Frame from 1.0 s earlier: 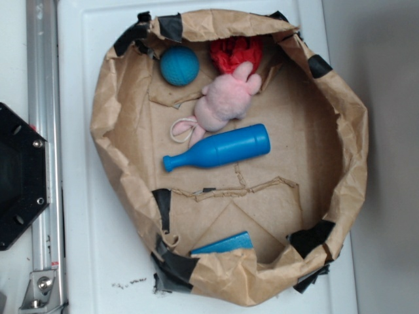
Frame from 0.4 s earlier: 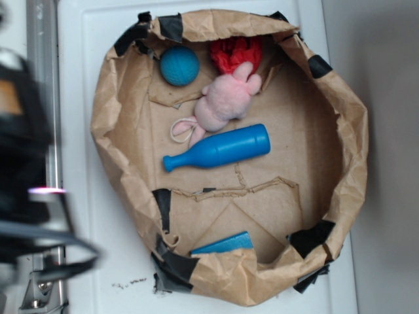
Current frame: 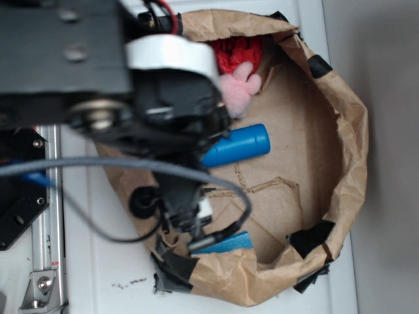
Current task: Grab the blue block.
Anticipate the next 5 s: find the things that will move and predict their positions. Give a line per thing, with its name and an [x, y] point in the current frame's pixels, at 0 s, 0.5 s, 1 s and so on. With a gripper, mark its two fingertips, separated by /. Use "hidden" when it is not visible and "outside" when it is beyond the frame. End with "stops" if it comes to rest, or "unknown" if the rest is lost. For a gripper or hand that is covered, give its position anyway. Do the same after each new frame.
blue block: [224, 252] [224, 252] [224, 252] [224, 252] hidden [222, 229] [213, 220] stops
blue plastic bottle: [219, 148] [219, 148] [219, 148] [219, 148] [219, 148] [216, 139] hidden [217, 138] stops
black robot gripper: [195, 235]/[177, 105] [215, 251]/[202, 124] [222, 278]/[214, 155] [236, 294]/[224, 176] [256, 295]/[243, 189] [271, 265]/[259, 160] [277, 258]/[262, 144] [255, 263]/[236, 148] [249, 266]/[227, 152] [257, 260]/[231, 155] [261, 258]/[237, 157]

